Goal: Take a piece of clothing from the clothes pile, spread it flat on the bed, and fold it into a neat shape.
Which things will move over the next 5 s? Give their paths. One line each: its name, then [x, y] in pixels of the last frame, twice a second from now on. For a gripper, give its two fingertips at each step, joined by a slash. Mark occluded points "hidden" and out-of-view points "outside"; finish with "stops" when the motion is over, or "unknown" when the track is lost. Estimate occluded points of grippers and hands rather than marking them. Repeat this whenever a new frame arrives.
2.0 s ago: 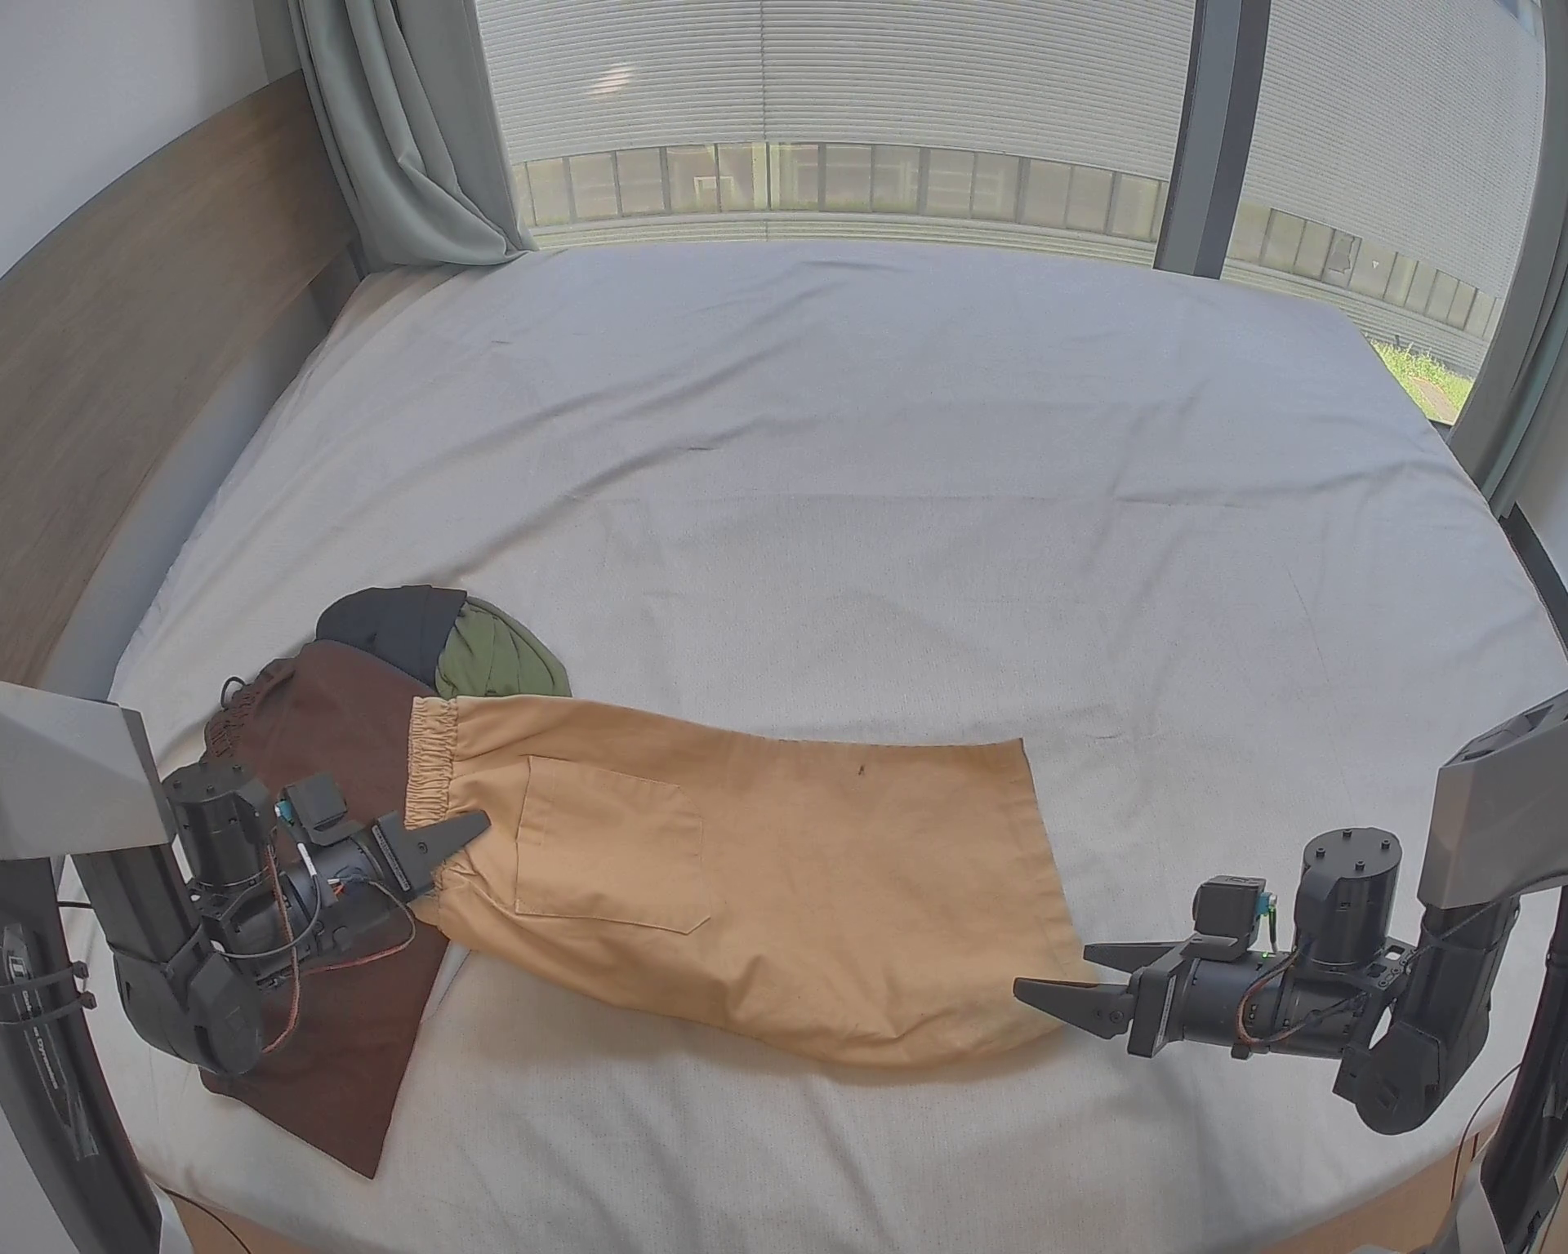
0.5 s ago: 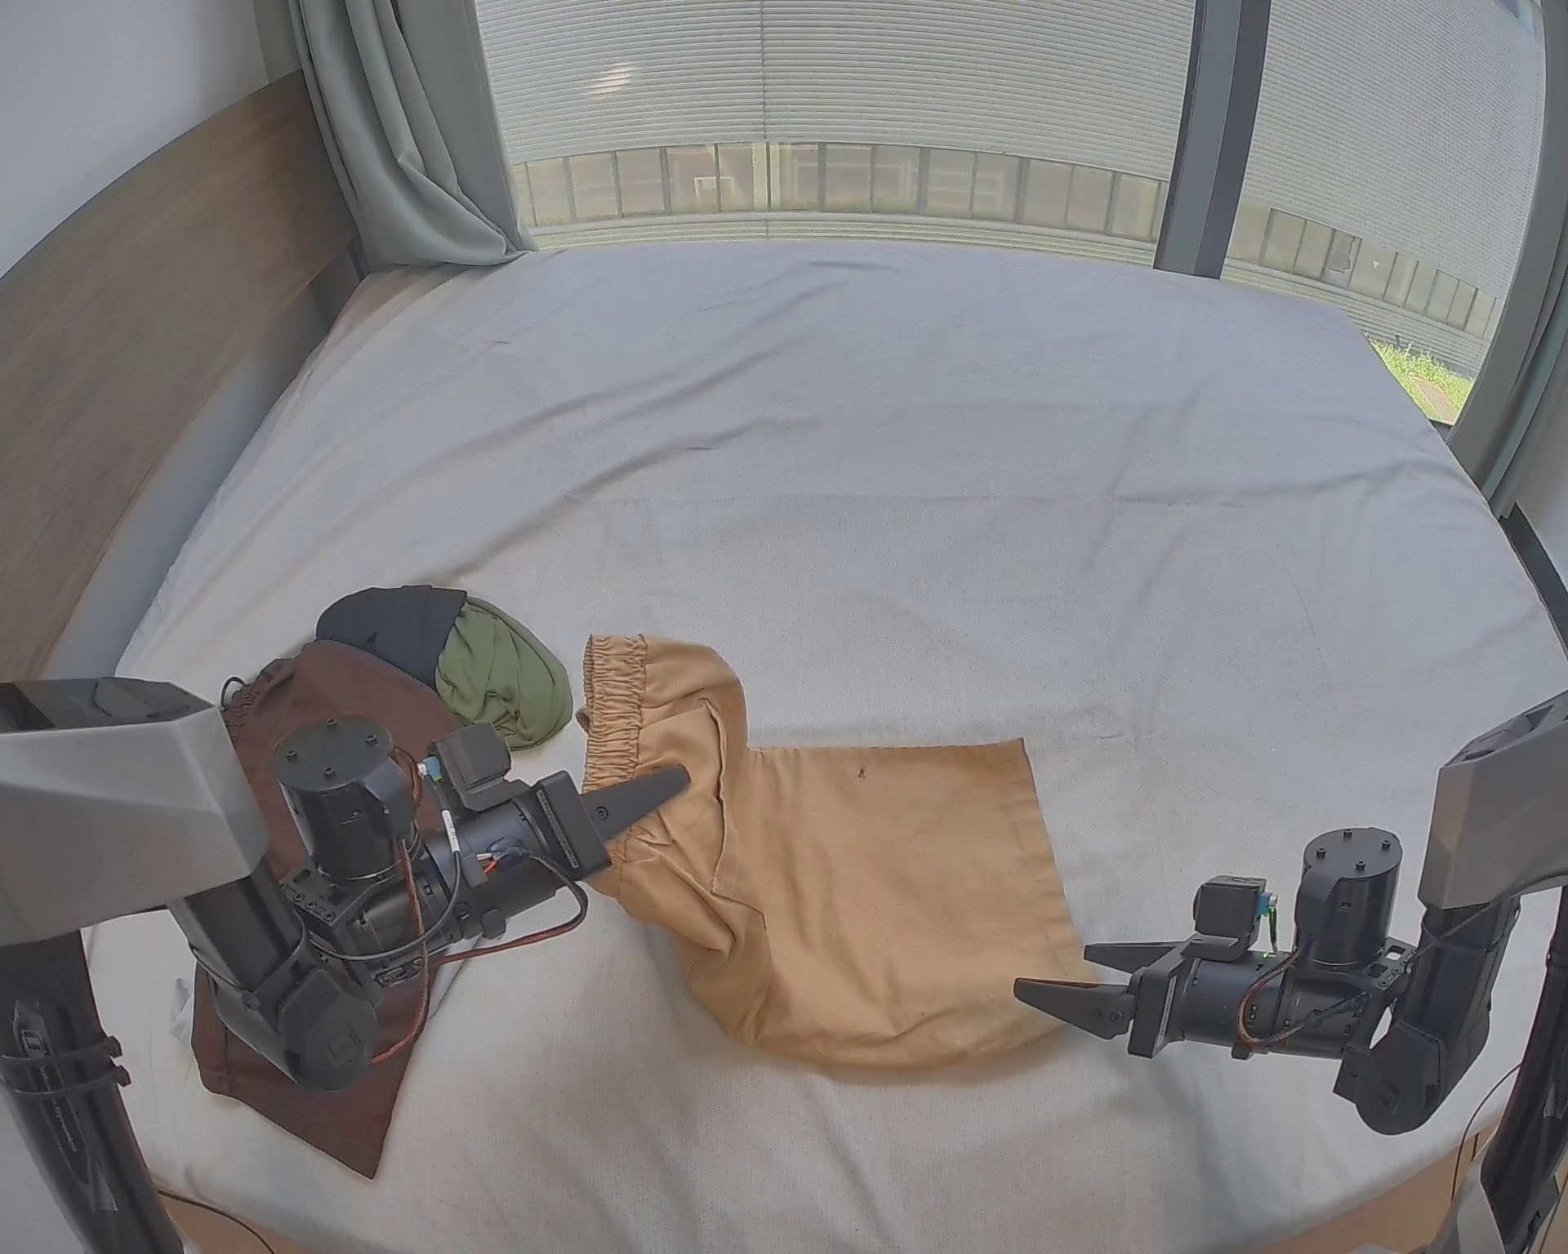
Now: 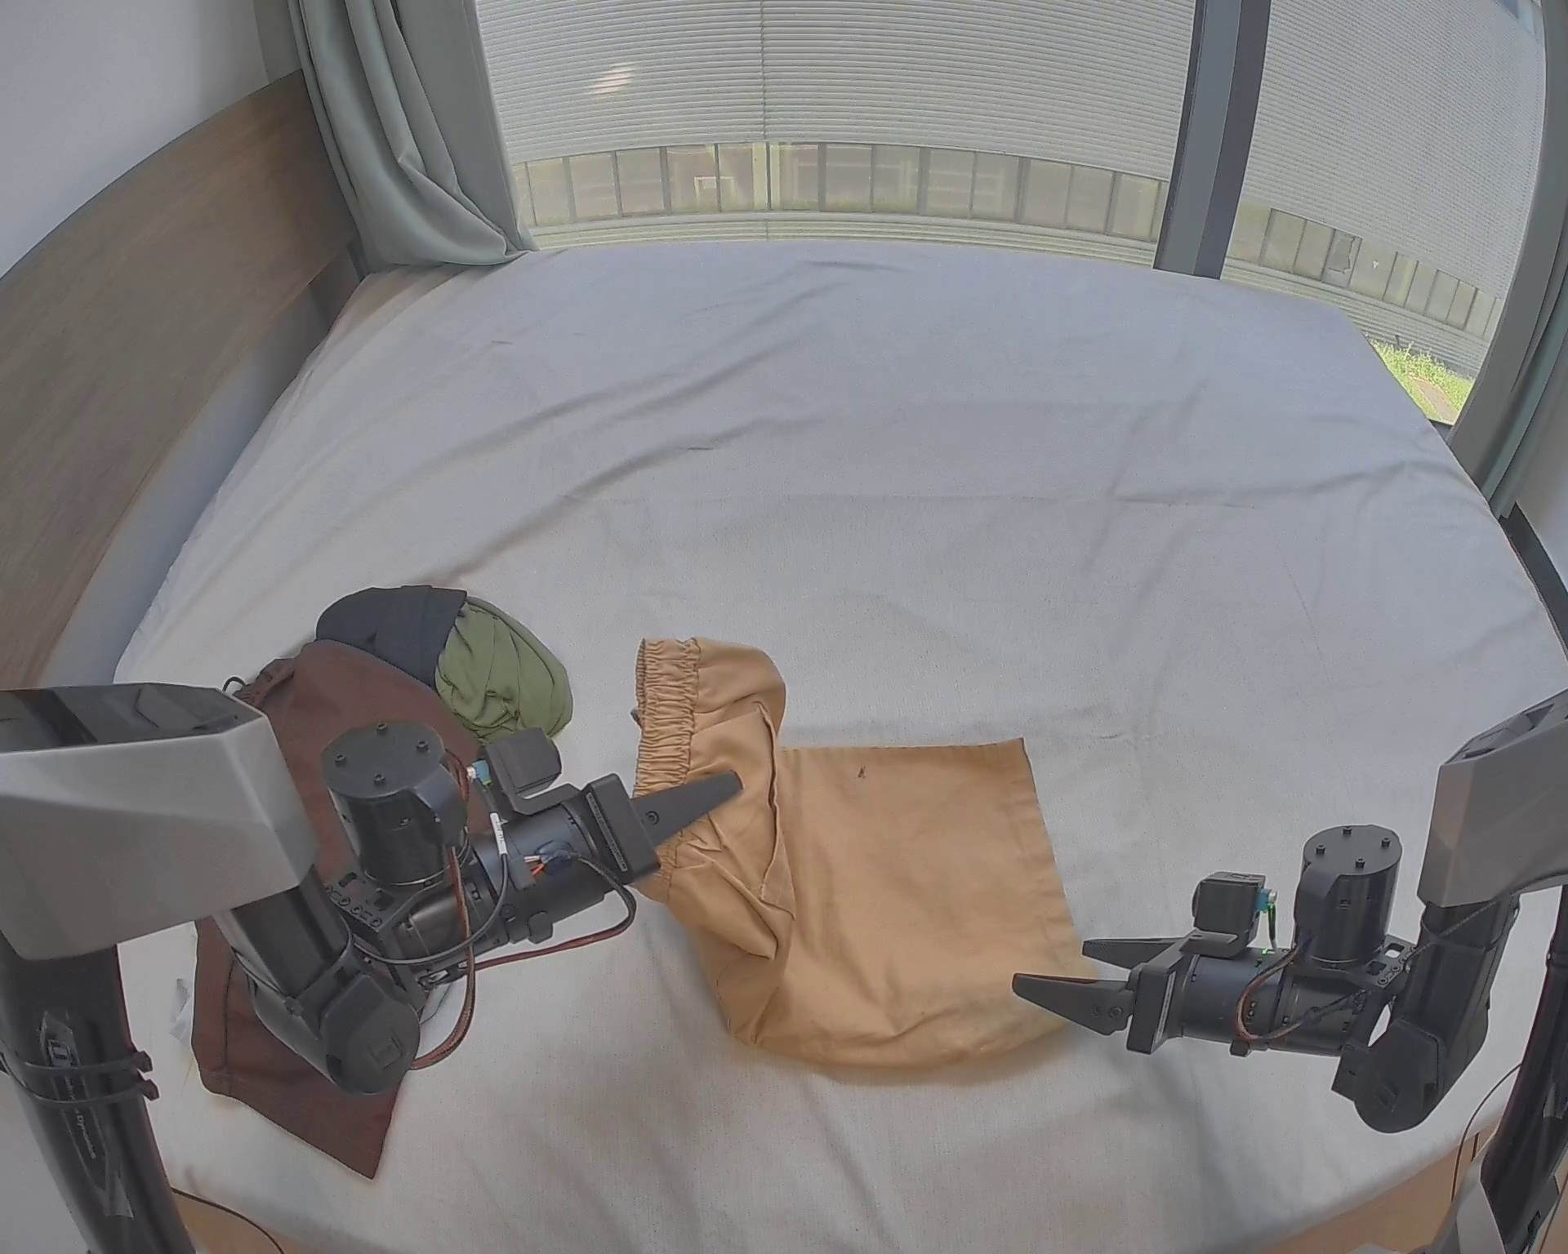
tan shorts: [848, 874] [858, 877] [876, 880] [898, 887] [908, 896] [912, 901] stops
robot's left gripper: [727, 790]/[735, 785] [757, 805]/[765, 801] [779, 802]/[787, 798] [848, 819]/[855, 815] [893, 850]/[901, 846] [854, 847]/[922, 818] [779, 810]/[855, 789] [657, 797]/[734, 788] [624, 811]/[704, 814] stops
robot's right gripper: [1017, 977]/[1086, 943] [1018, 970]/[1086, 937] [1019, 955]/[1087, 921] [1022, 917]/[1089, 887] [1030, 897]/[1096, 870] [1028, 897]/[1094, 870] [1003, 926]/[1070, 900] [951, 1000]/[1023, 968] [960, 1052]/[1038, 1021] [1003, 949]/[1078, 926] [980, 877]/[1053, 858]

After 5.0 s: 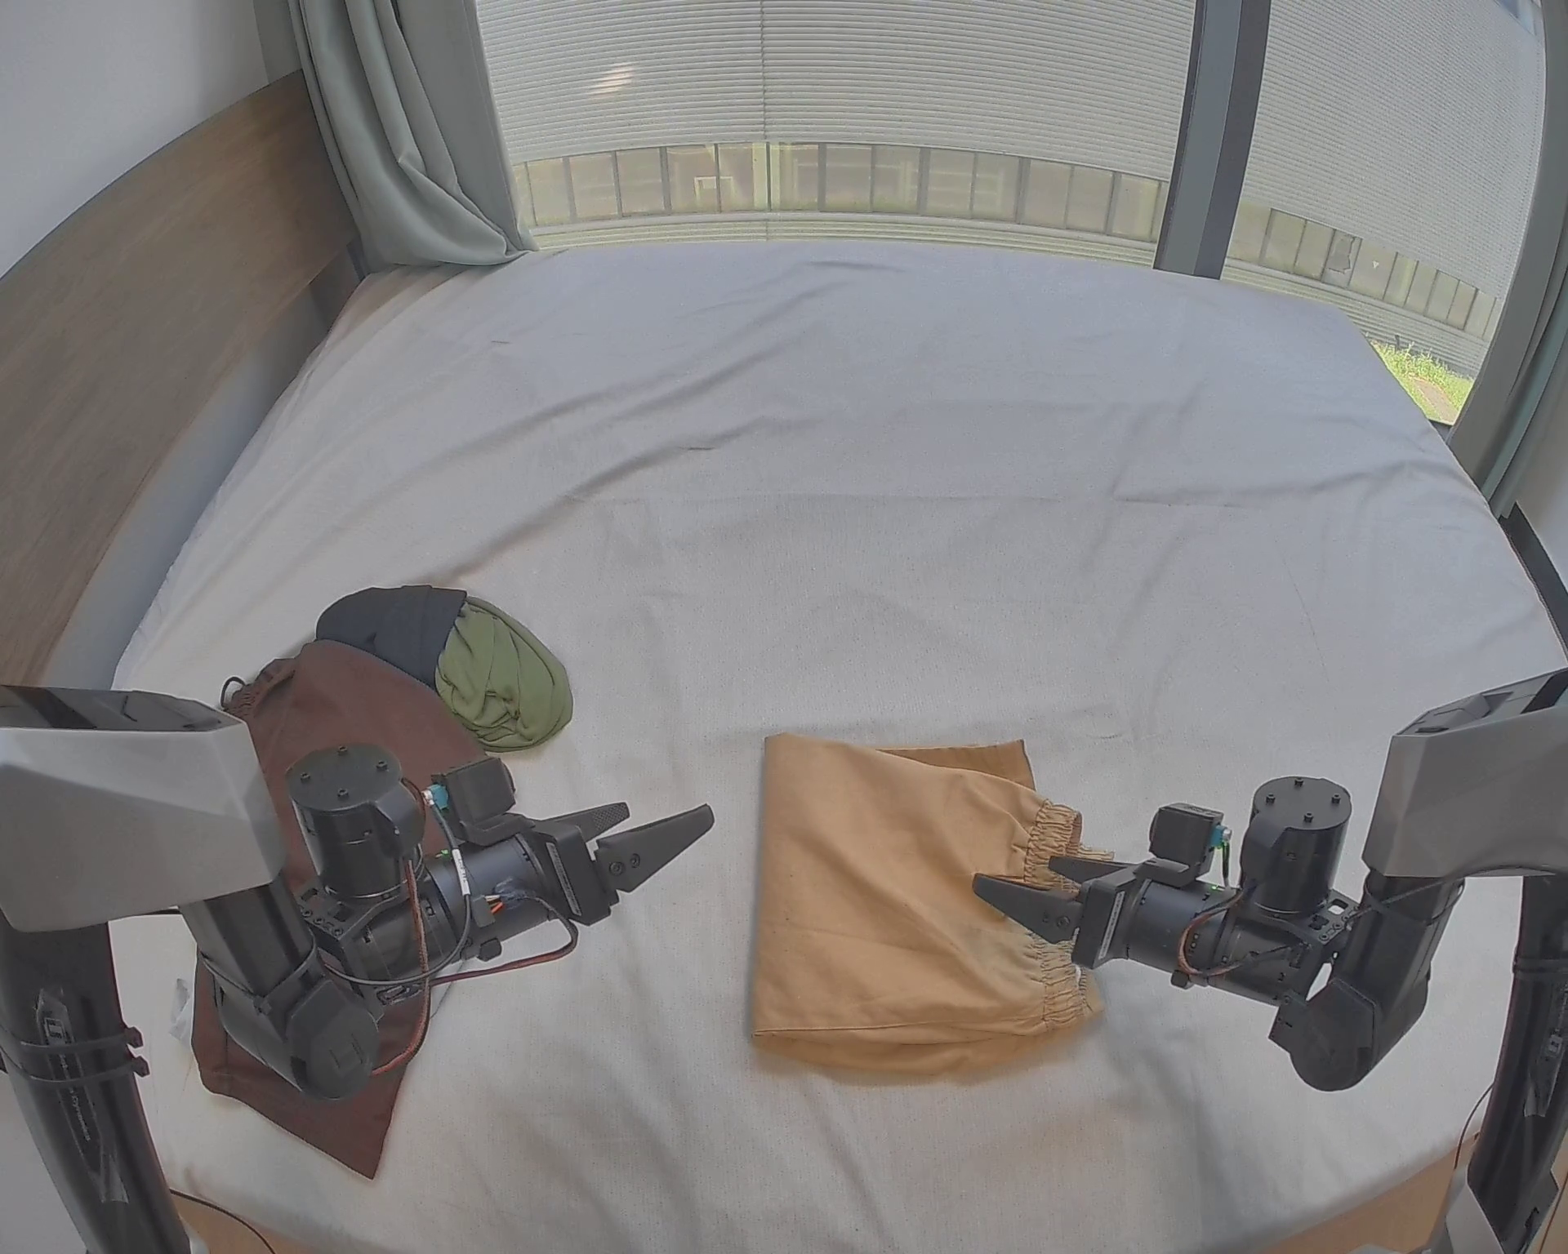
tan shorts: [916, 906] [916, 906] [916, 906] [916, 906] [916, 906] [916, 906] [916, 906] [915, 901] [908, 890] [906, 880] [902, 867]
robot's left gripper: [626, 812]/[707, 820] [627, 819]/[708, 828] [628, 818]/[709, 827] [630, 822]/[712, 831] [630, 823]/[711, 832] [632, 824]/[714, 833] [633, 824]/[714, 834] [632, 823]/[713, 834] [624, 814]/[708, 834] [624, 823]/[708, 850] [576, 807]/[664, 877]
robot's right gripper: [980, 877]/[1053, 858] [990, 826]/[1063, 826] [1001, 842]/[1076, 840] [1035, 987]/[1109, 953] [1026, 1019]/[1100, 991] [997, 981]/[1068, 973] [1000, 977]/[1054, 972] [1013, 970]/[1027, 968] [994, 915]/[1008, 914] [994, 892]/[1007, 890] [982, 876]/[996, 873]

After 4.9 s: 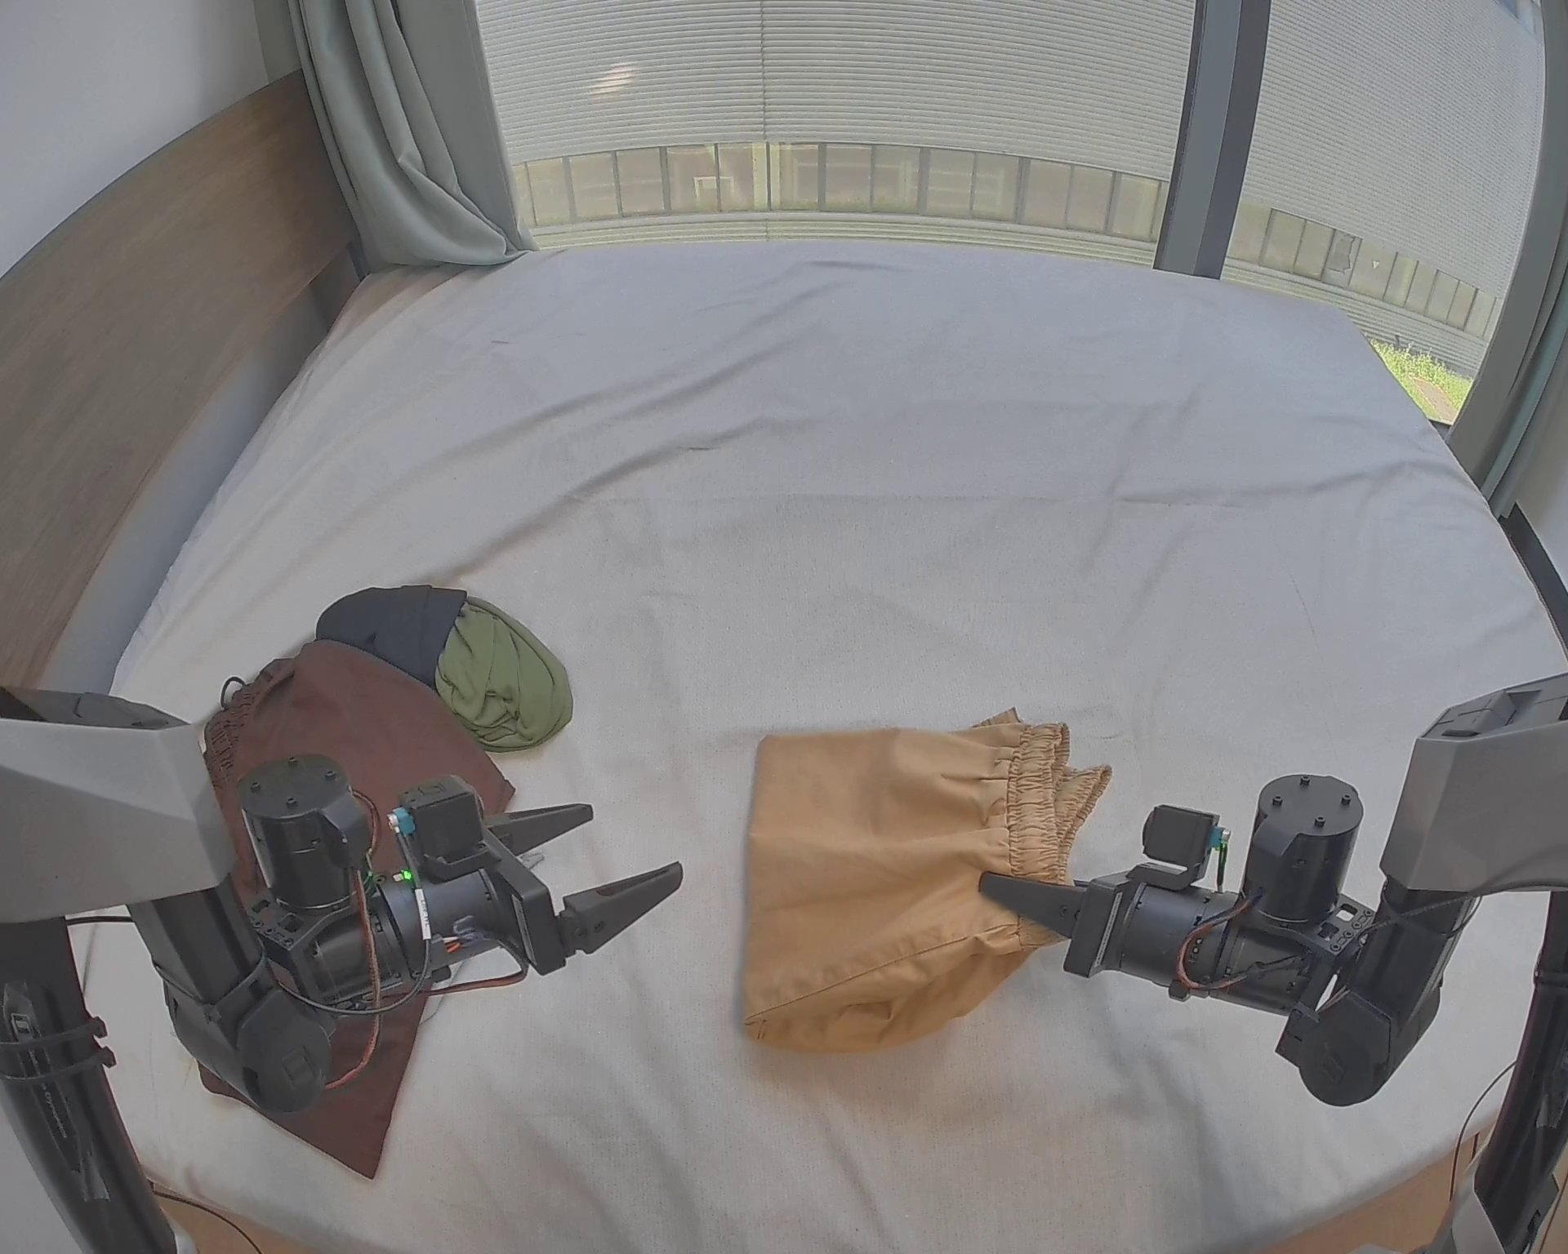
tan shorts: [904, 872] [893, 847] [882, 823] [870, 748] [858, 661] [842, 617] [828, 573] [833, 531] [838, 637] [840, 658] [842, 679]
robot's left gripper: [590, 815]/[676, 875] [520, 792]/[618, 852] [514, 794]/[612, 854] [511, 791]/[608, 849] [510, 787]/[608, 844] [512, 789]/[608, 847] [514, 790]/[610, 849] [514, 789]/[610, 848] [515, 788]/[611, 848] [512, 780]/[608, 839] [513, 772]/[609, 831]
robot's right gripper: [985, 876]/[999, 874] [967, 853]/[979, 850] [960, 764]/[969, 762] [959, 638]/[963, 641] [946, 565]/[950, 571] [917, 497]/[923, 506] [899, 491]/[904, 500] [899, 453]/[904, 463] [905, 576]/[912, 584] [934, 651]/[940, 658] [930, 693]/[937, 699]

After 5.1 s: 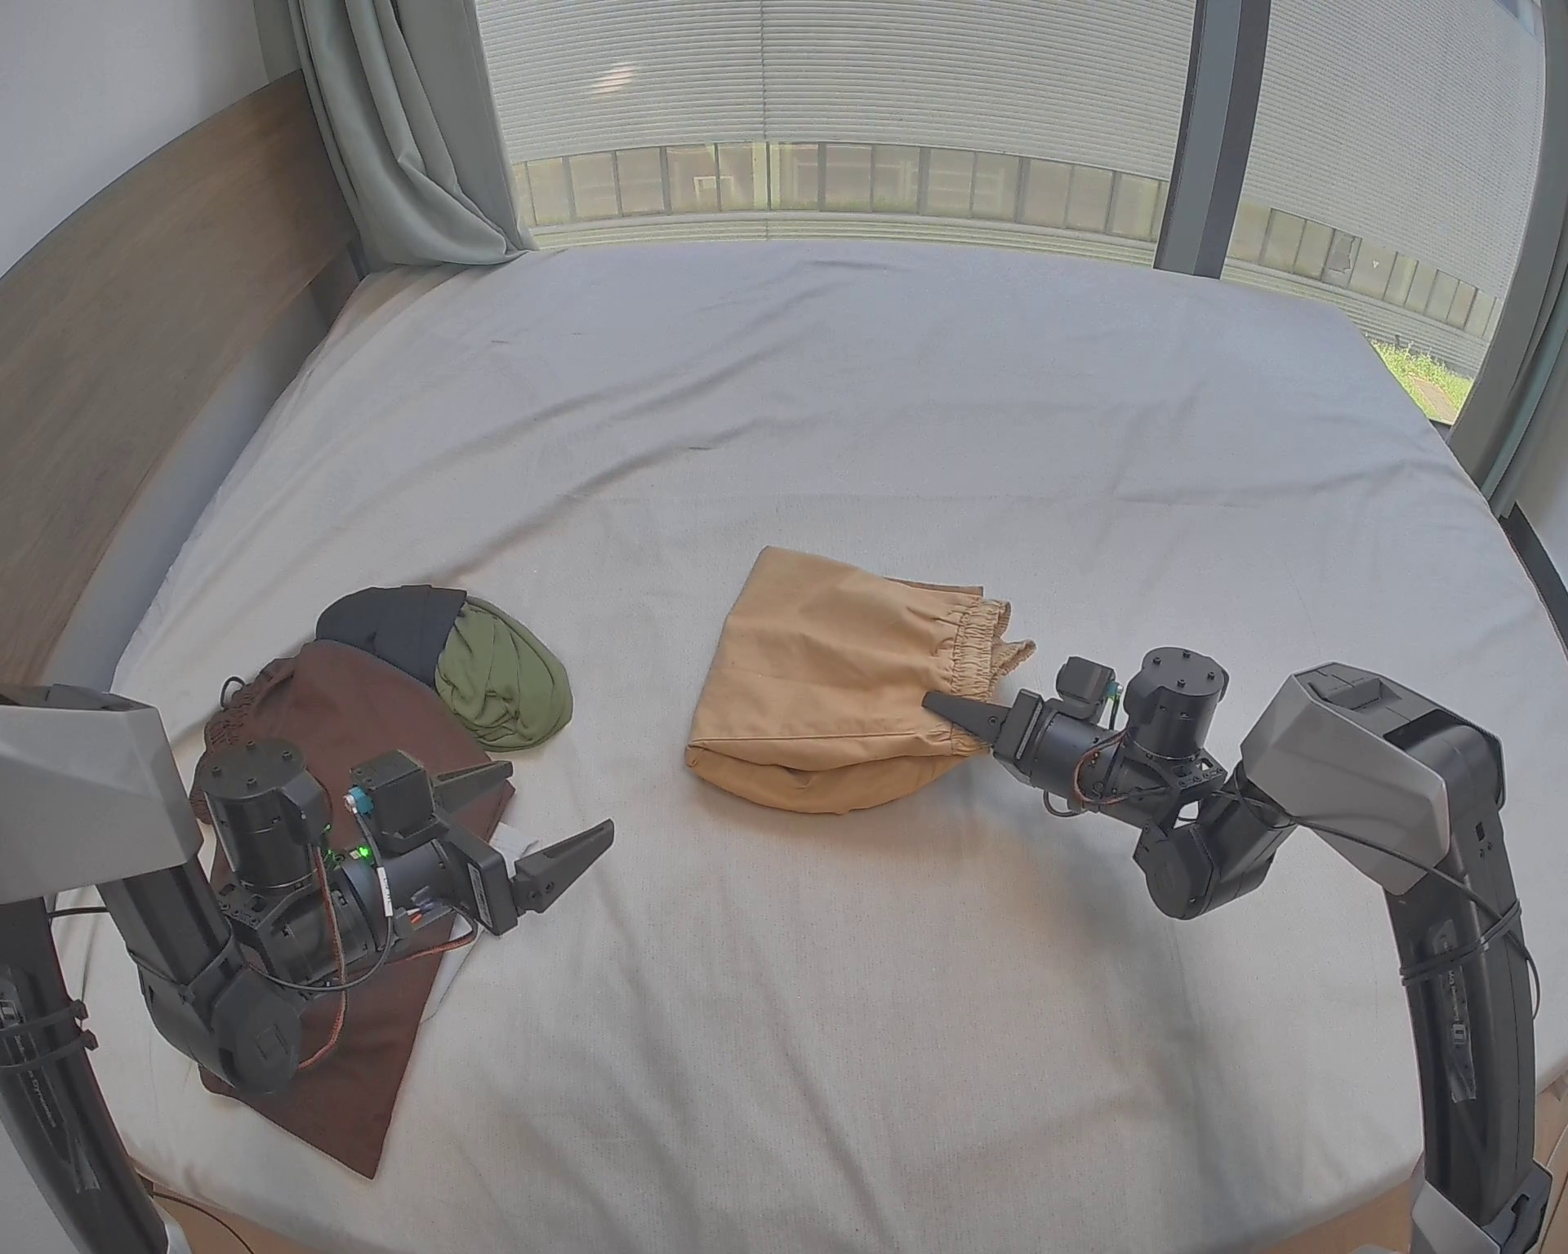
robot's left gripper: [513, 772]/[609, 831] [513, 771]/[609, 830] [512, 766]/[608, 824] [510, 761]/[606, 819] [510, 763]/[605, 821] [518, 758]/[613, 814] [514, 767]/[614, 837] [439, 796]/[544, 896] [335, 787]/[441, 914] [267, 905]/[371, 1050] [200, 997]/[309, 1160]
robot's right gripper: [930, 697]/[937, 703] [944, 721]/[983, 747] [996, 655]/[1031, 683] [940, 637]/[977, 661] [923, 692]/[963, 712] [940, 671]/[986, 682] [1025, 732]/[1096, 694] [1134, 800]/[1211, 726] [1313, 796]/[1383, 712] [1442, 906]/[1503, 795] [1505, 1006]/[1566, 869]

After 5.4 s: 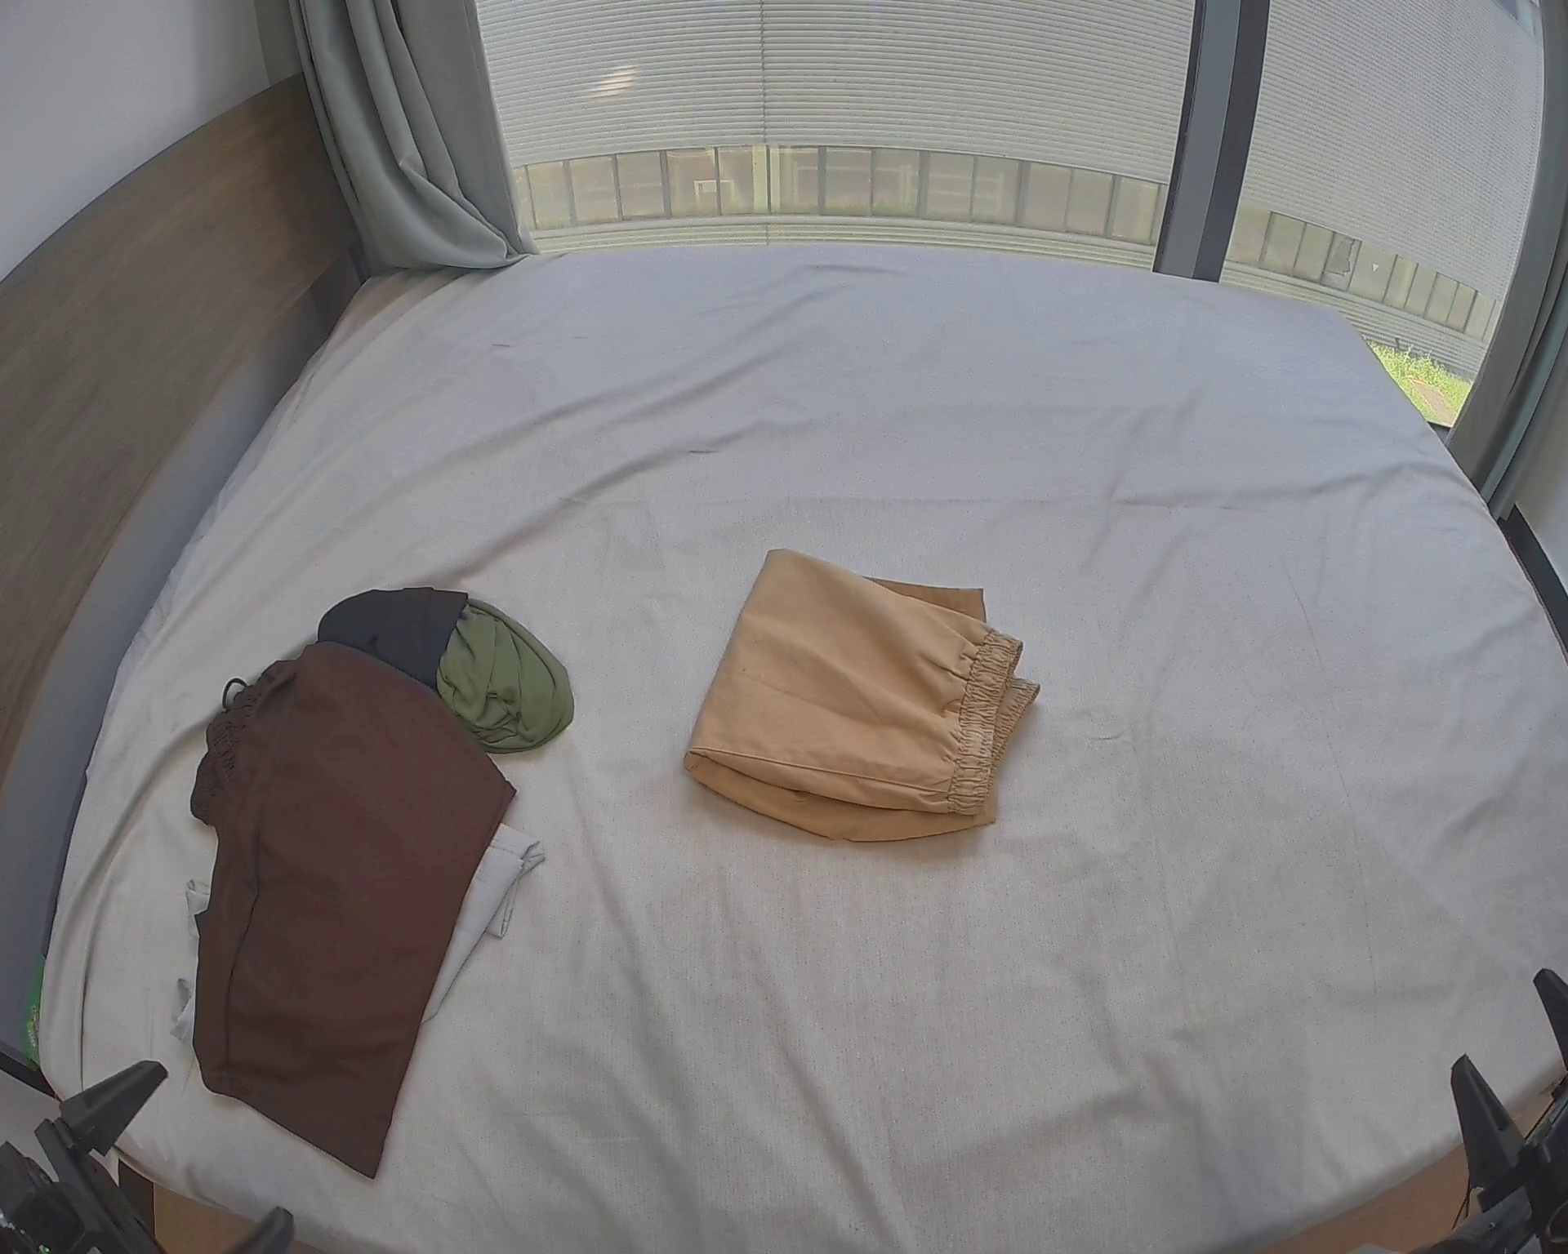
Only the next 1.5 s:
robot's left gripper: [162, 1068]/[280, 1207] [72, 1037]/[189, 1116] [66, 1047]/[179, 1110] [68, 1050]/[178, 1110]
robot's right gripper: [1462, 1057]/[1540, 974] [1500, 1024]/outside [1486, 1041]/outside [1475, 1052]/[1557, 993]

